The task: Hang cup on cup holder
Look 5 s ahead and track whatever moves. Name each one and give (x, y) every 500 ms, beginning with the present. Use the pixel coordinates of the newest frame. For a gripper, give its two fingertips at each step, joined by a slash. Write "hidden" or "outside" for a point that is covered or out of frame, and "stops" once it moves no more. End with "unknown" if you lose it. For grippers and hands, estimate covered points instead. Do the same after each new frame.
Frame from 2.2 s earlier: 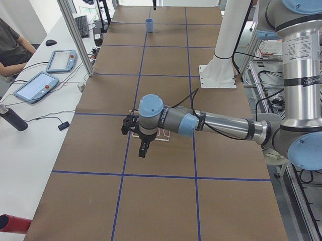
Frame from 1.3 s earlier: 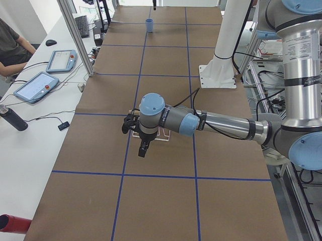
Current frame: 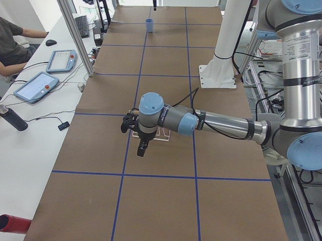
light blue cup: (149, 26) (149, 26) (149, 26) (149, 26) (149, 26) (149, 26) (149, 26) (149, 26) (149, 25) (148, 22) (147, 19)
robot's left gripper: (142, 154)/(148, 139) (141, 155)/(147, 139) (140, 154)/(147, 138) (140, 153)/(146, 137) (140, 153)/(146, 137) (139, 152)/(145, 137) (139, 152)/(145, 137) (139, 152)/(145, 137) (139, 152)/(145, 136) (138, 151)/(145, 136) (129, 135)/(136, 120)
robot's right gripper: (154, 10)/(153, 5) (153, 10)/(152, 6) (150, 14)/(149, 9) (148, 15)/(148, 11) (149, 16)/(148, 12) (148, 18)/(148, 14) (148, 20)/(148, 15) (149, 22)/(149, 18) (148, 22)/(148, 21) (146, 17)/(146, 17) (147, 14)/(147, 14)

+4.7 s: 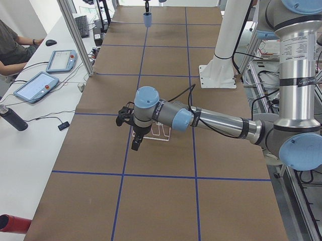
light blue cup: (147, 20) (147, 17) (146, 15) (146, 18) (147, 22) (150, 24) (154, 25) (157, 25) (159, 25) (163, 23) (166, 22)
robot's left gripper: (136, 148)/(143, 133) (127, 120)/(132, 106) (128, 100)/(132, 86) (128, 97)/(131, 84) (134, 84)/(135, 71) (144, 66)/(143, 52) (158, 52)/(154, 39) (163, 49)/(158, 36) (165, 43)/(161, 31) (168, 39)/(164, 27) (168, 35)/(163, 24)
robot's right gripper: (146, 16)/(146, 16) (148, 14)/(148, 14) (146, 10)/(146, 11) (145, 21)/(145, 21) (147, 25)/(148, 25) (152, 25)/(152, 25) (156, 27)/(157, 27) (159, 27)/(160, 28) (163, 26)/(163, 27) (166, 25)/(166, 25) (167, 25)/(168, 25)

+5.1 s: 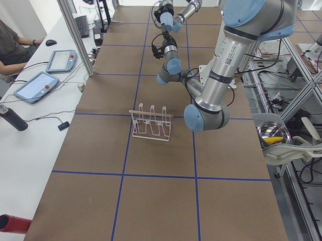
light blue cup: (167, 22) (167, 22) (168, 23) (168, 23) (166, 24) (162, 26) (157, 28) (137, 40) (122, 55) (111, 70) (115, 80)
robot's left gripper: (167, 35)/(163, 24) (169, 34)/(165, 23) (171, 33)/(166, 23) (170, 31)/(166, 21) (170, 31)/(166, 21) (170, 30)/(166, 22) (163, 34)/(160, 25) (142, 47)/(141, 35) (122, 59)/(121, 46) (114, 76)/(115, 63) (118, 82)/(119, 70)
robot's right gripper: (168, 24)/(168, 25) (169, 25)/(169, 25) (169, 26)/(169, 26) (169, 26)/(169, 27) (169, 26)/(170, 27) (165, 20)/(170, 29) (159, 14)/(164, 24) (156, 15)/(158, 24) (151, 18)/(152, 24) (145, 17)/(145, 19) (142, 14)/(141, 12)

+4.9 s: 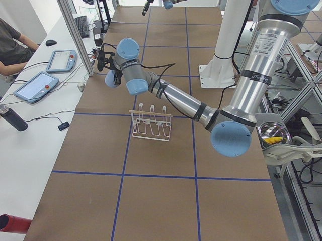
light blue cup: (112, 79) (121, 84) (130, 89) (138, 94) (139, 97) (140, 99) (140, 102) (141, 104) (141, 106) (142, 109) (143, 110)
robot's left gripper: (116, 82)/(117, 69) (123, 86)/(124, 75) (134, 92)/(133, 82) (140, 96)/(138, 86) (140, 98)/(138, 89) (140, 101)/(139, 92) (140, 104)/(139, 94) (141, 105)/(140, 96) (141, 106)/(140, 97) (141, 106)/(140, 94) (140, 100)/(140, 87)
robot's right gripper: (142, 15)/(141, 14) (142, 13)/(140, 9) (141, 10)/(139, 6) stops

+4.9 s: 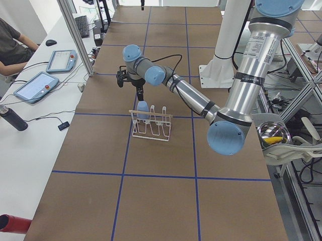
robot's left gripper: (142, 101)/(141, 88) (125, 110)/(131, 97) (113, 134)/(122, 121) (116, 143)/(123, 129) (119, 140)/(126, 125) (120, 140)/(127, 125) (120, 138)/(127, 123) (120, 136)/(127, 121) stops
robot's right gripper: (142, 10)/(141, 7) (141, 7)/(140, 3) (145, 6)/(145, 2) (153, 5)/(153, 1) (155, 9)/(153, 4) stops

